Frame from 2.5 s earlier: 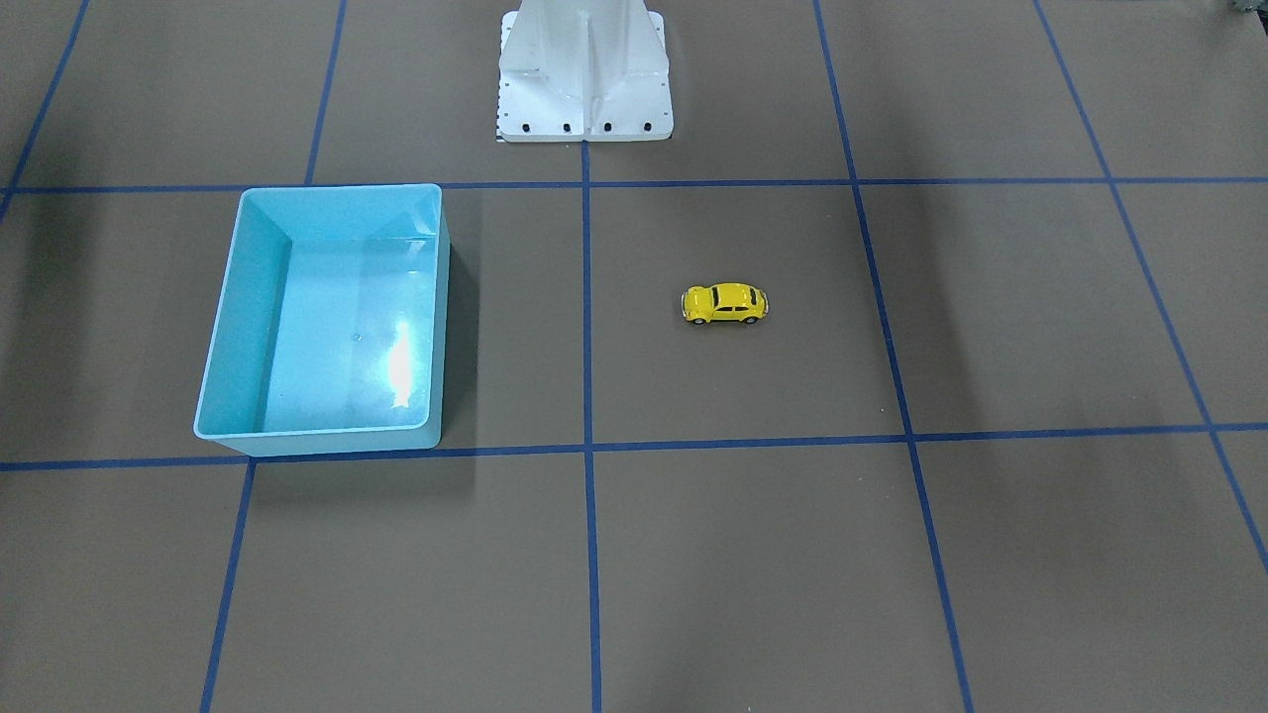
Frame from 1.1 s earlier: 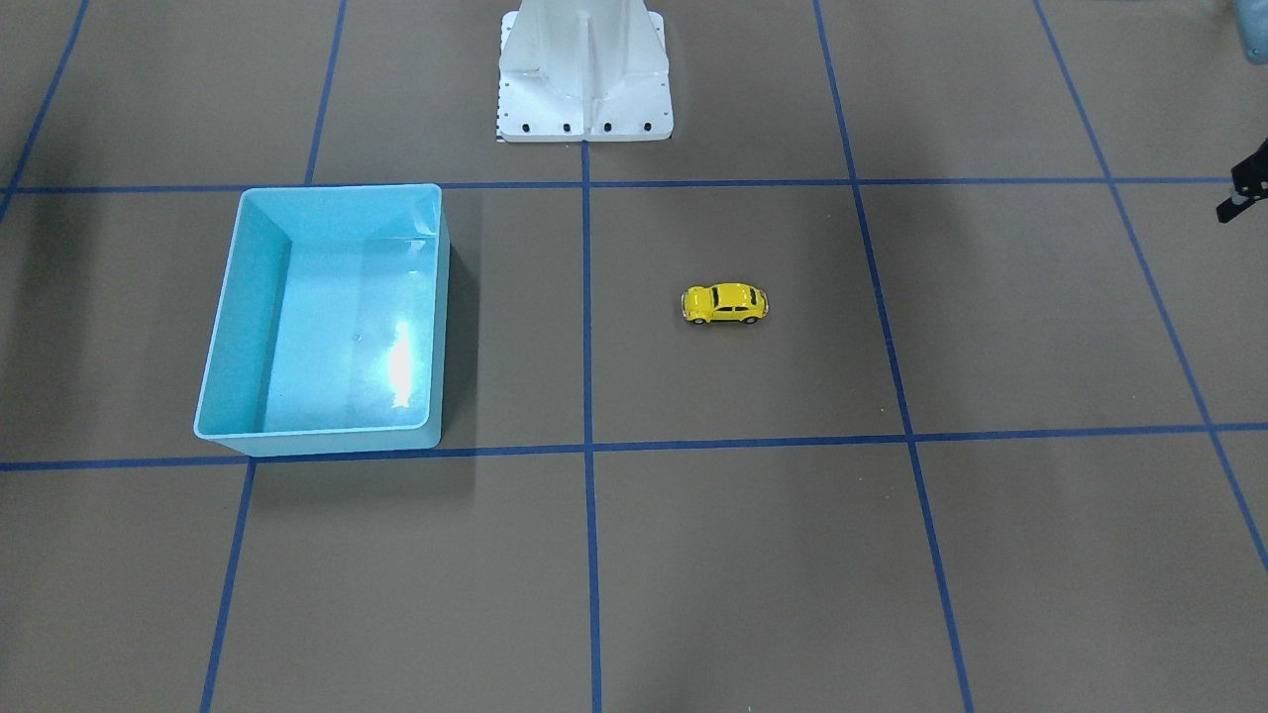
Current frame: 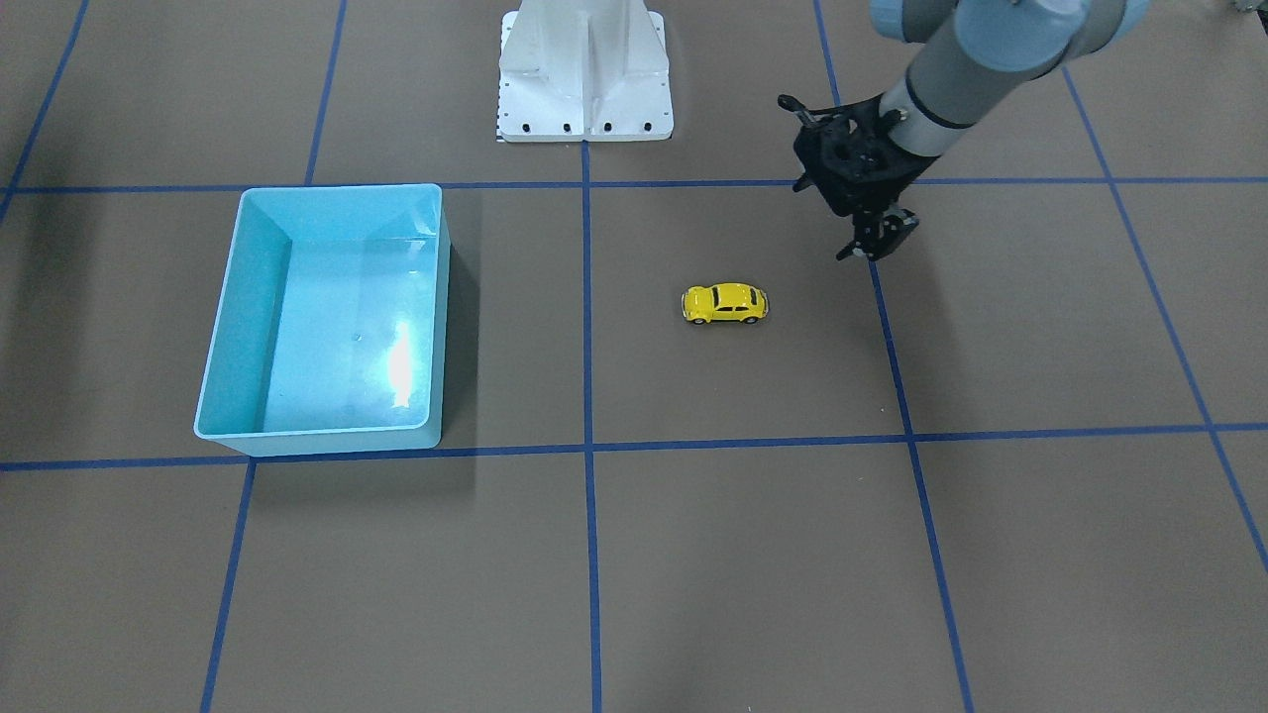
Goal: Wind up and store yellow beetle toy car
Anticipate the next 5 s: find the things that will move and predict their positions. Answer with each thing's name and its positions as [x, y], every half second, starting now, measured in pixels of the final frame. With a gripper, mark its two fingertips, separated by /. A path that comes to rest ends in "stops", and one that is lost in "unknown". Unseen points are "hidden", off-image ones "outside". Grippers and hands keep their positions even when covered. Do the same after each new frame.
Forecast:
yellow beetle toy car: [725, 303] [725, 303] [725, 303] [725, 303] [725, 303] [725, 303] [725, 303] [725, 303] [726, 304] [728, 305] [765, 312]
robot's left gripper: [851, 257]/[809, 195] [716, 249]/[691, 188] [700, 265]/[694, 207] [721, 279]/[715, 220] [700, 296]/[700, 240] [697, 314]/[697, 261] [695, 324]/[695, 274] [699, 328]/[698, 281] [698, 328]/[698, 287] [701, 326]/[700, 296] [742, 334]/[737, 302]

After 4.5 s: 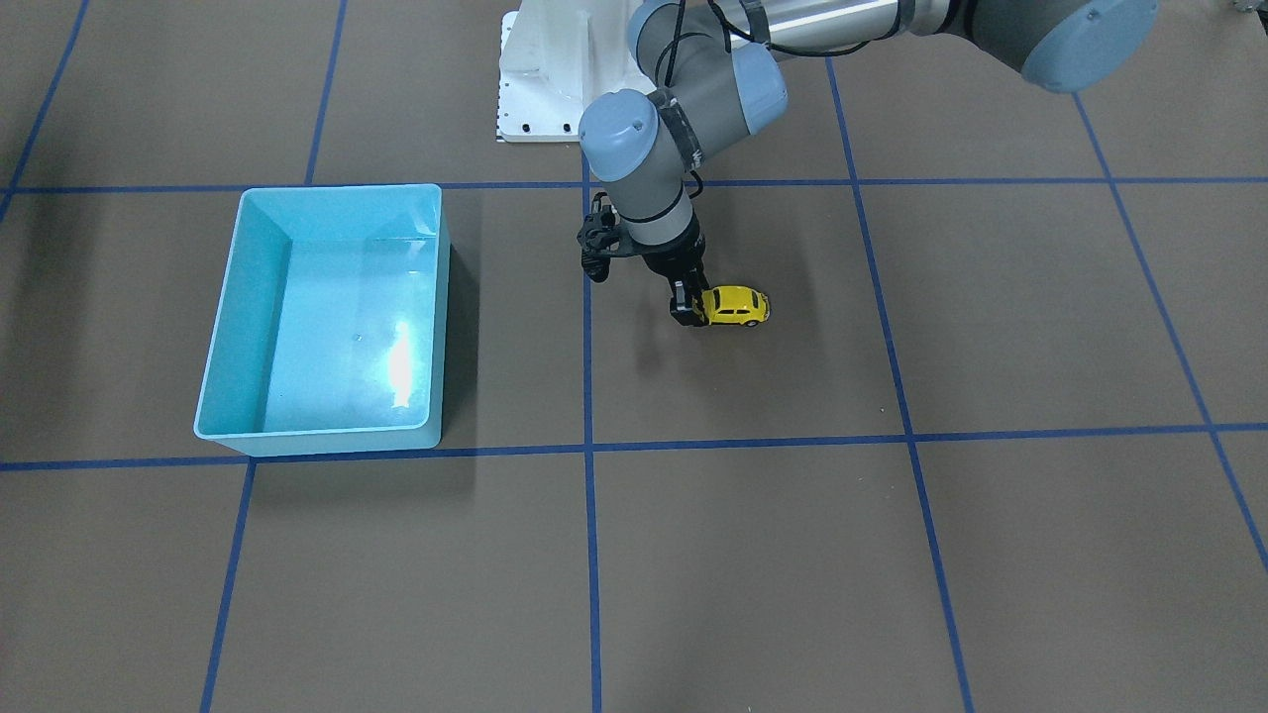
yellow beetle toy car: [727, 305] [764, 312] [804, 332] [830, 339] [850, 343] [871, 346] [876, 351] [881, 356] [890, 359] [905, 361] [920, 362]
robot's left gripper: [700, 325]/[700, 295] [740, 334]/[735, 302] [782, 350]/[778, 316] [826, 356]/[820, 321] [845, 359]/[841, 326] [855, 363]/[852, 330] [860, 368]/[858, 336] [862, 375]/[860, 343] [869, 374]/[868, 342] [882, 376]/[879, 344] [902, 380]/[899, 348]

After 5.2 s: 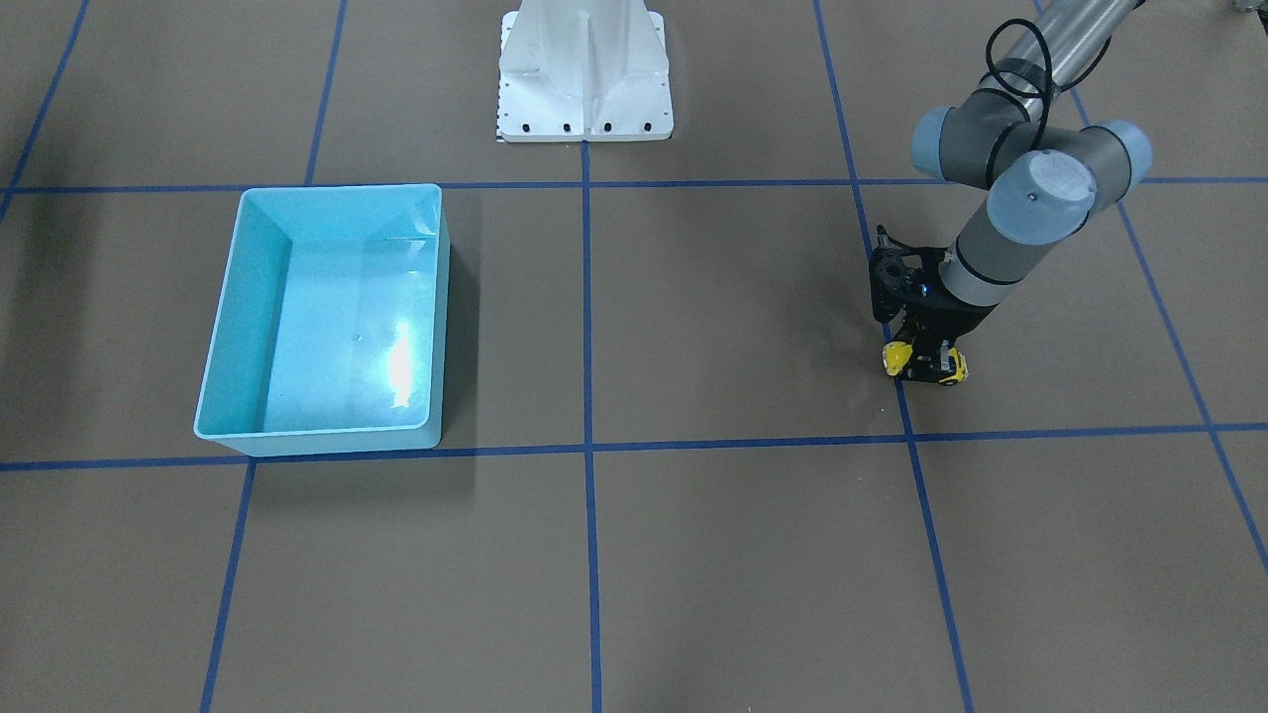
yellow beetle toy car: [925, 362] [938, 359] [950, 356] [959, 353] [962, 351] [966, 347] [974, 338] [921, 330] [819, 322] [570, 298] [506, 291]
robot's left gripper: [908, 381]/[905, 349] [924, 380]/[919, 348] [930, 374]/[926, 343] [934, 371]/[930, 340] [937, 370]/[933, 339] [944, 365]/[939, 334] [951, 355]/[946, 325] [957, 353]/[953, 321] [964, 363]/[956, 307] [973, 366]/[964, 310] [1010, 376]/[994, 319]

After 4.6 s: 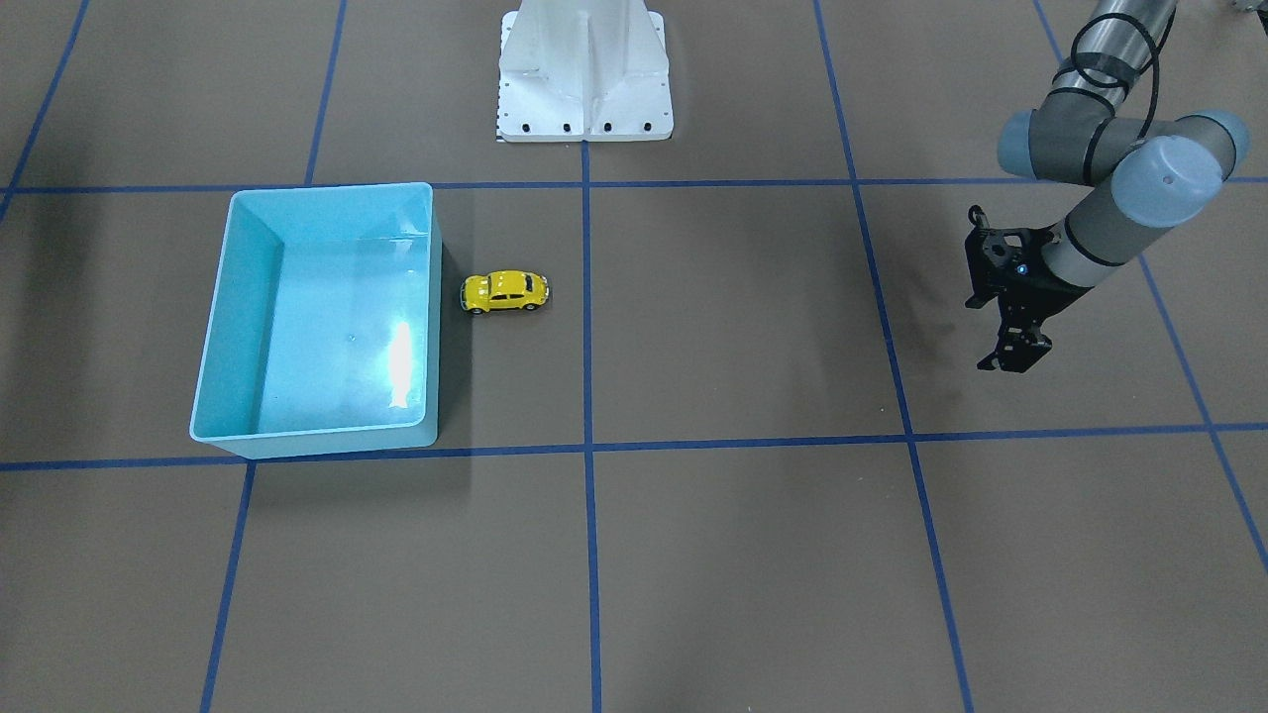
robot's left gripper: [980, 368]/[969, 312] [1029, 380]/[1009, 322] [1154, 395]/[1097, 338] [1254, 373]/[1171, 335] outside outside outside outside outside outside outside
robot's right gripper: outside outside outside [207, 265]/[102, 305] [428, 227]/[374, 291] [505, 217]/[484, 280] [508, 219]/[502, 277] [495, 240]/[492, 296] [501, 260]/[498, 315] stops

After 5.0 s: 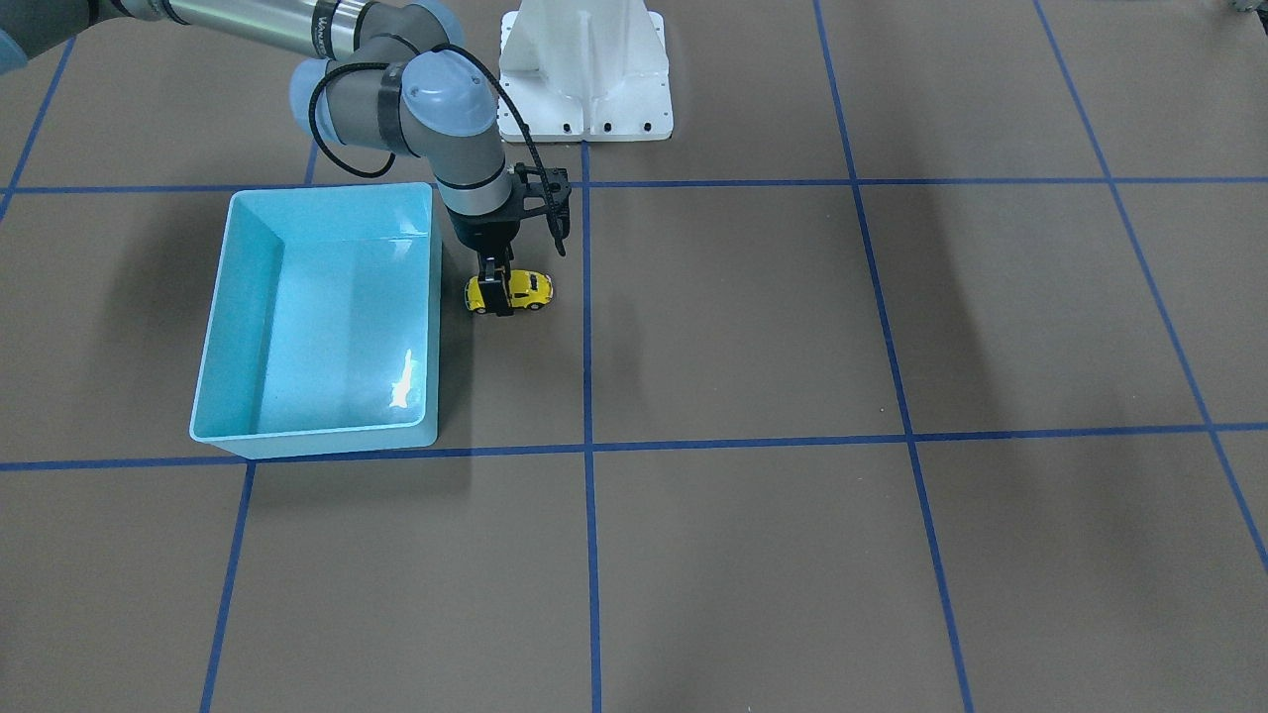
yellow beetle toy car: [509, 291] [492, 296] [475, 301] [445, 303] [366, 292] [356, 296] [346, 301] stops
robot's right gripper: [506, 261]/[506, 313] [513, 279]/[514, 305] [524, 268]/[524, 295] [430, 294]/[425, 328] [356, 266]/[354, 298] [331, 267]/[332, 297] [326, 283]/[327, 312] [330, 275]/[333, 318] [292, 271]/[268, 340] [148, 356]/[50, 407] outside

